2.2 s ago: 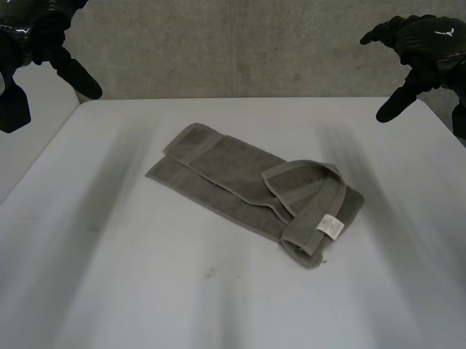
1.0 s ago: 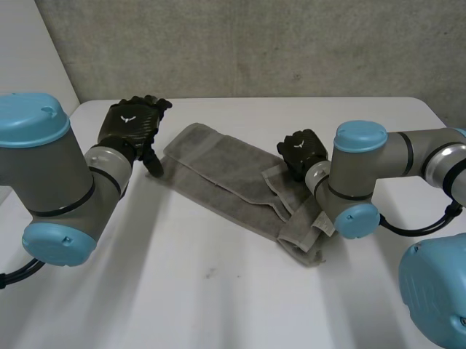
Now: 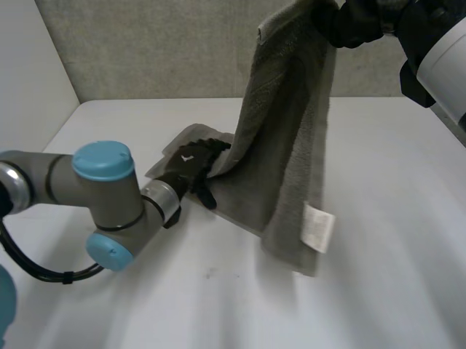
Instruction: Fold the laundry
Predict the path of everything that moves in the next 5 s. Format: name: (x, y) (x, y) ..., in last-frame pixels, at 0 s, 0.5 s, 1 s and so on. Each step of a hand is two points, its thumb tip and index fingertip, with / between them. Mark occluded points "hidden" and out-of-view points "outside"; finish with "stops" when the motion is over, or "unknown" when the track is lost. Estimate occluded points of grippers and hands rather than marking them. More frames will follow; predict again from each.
gray towel: (266, 149) (260, 167) (254, 188) (250, 181) (236, 102) (228, 178) (239, 182) (244, 182) (250, 176) (255, 166) (259, 156)
left hand: (212, 206)/(229, 145) (165, 149)/(178, 115) (135, 117)/(144, 104) (154, 151)/(167, 131) (138, 113)/(149, 84) (169, 206)/(183, 185) (175, 174)/(190, 150) (177, 157)/(191, 131) (171, 173)/(185, 145) (169, 150)/(180, 123) (169, 117)/(178, 91)
right hand: (322, 22)/(317, 7) (353, 78)/(347, 59) (370, 129)/(360, 107) (340, 136)/(324, 111) (353, 92)/(345, 70) (352, 214)/(334, 177) (322, 236)/(307, 177) (284, 246)/(278, 186) (335, 211)/(334, 187) (350, 170)/(348, 153) (350, 130)/(347, 112)

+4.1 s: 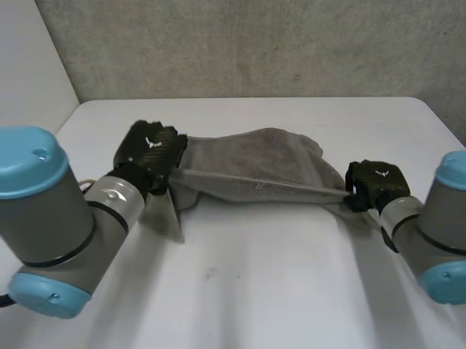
gray towel: (251, 174) (256, 164) (260, 154) (263, 148) (260, 160) (257, 172) (258, 178) (258, 178) (260, 181) (264, 203) (266, 210)
left hand: (169, 177)/(183, 149) (169, 143)/(180, 117) (169, 110)/(177, 84) (168, 94)/(175, 67) (166, 144)/(177, 113) (164, 194)/(179, 158) (163, 211)/(178, 173) (169, 205)/(177, 182) (155, 211)/(163, 194) (148, 215)/(160, 199) (155, 197)/(169, 177)
right hand: (349, 201)/(349, 186) (350, 162)/(348, 145) (351, 122)/(347, 104) (352, 101)/(347, 81) (358, 151)/(350, 132) (364, 201)/(353, 183) (372, 208)/(364, 193) (371, 209)/(364, 194) (380, 213)/(369, 196) (384, 213)/(369, 197) (374, 197)/(356, 173)

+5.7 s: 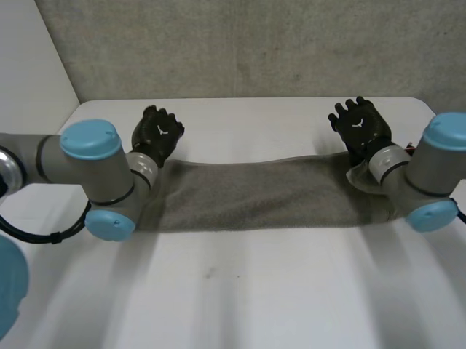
gray towel: (268, 194) (268, 193) (271, 190) (271, 193) (271, 194) (272, 194) (274, 194) (282, 196) (289, 198) (267, 199) (240, 201)
left hand: (162, 161)/(181, 129) (154, 174)/(174, 140) (151, 182)/(172, 147) (152, 187)/(174, 150) (151, 194)/(174, 155) (150, 201)/(173, 157) (148, 205)/(170, 160) (146, 203)/(170, 149) (138, 198)/(163, 135) (129, 190)/(151, 124) (133, 185)/(151, 119)
right hand: (354, 161)/(331, 118) (371, 159)/(343, 119) (386, 150)/(358, 106) (381, 156)/(367, 102) (389, 173)/(378, 124) (394, 186)/(390, 147) (410, 184)/(406, 145) (424, 206)/(413, 177) (400, 172)/(387, 149) (274, 175)/(249, 145) (209, 232)/(173, 191)

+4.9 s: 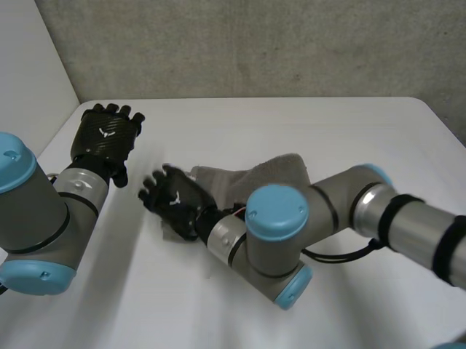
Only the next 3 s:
gray towel: (240, 201) (240, 201) (241, 201) (229, 200) (213, 202) (203, 204) (203, 204)
left hand: (121, 183)/(140, 117) (181, 194)/(197, 128) (173, 226)/(191, 166) (157, 204)/(173, 136) (143, 185)/(153, 114) (152, 190)/(161, 121) (178, 214)/(189, 152)
right hand: (182, 233)/(142, 196) (317, 230)/(299, 173) (315, 213)/(307, 176) (290, 183)/(281, 156) (223, 212)/(201, 165) (204, 222)/(180, 164) (236, 212)/(221, 155)

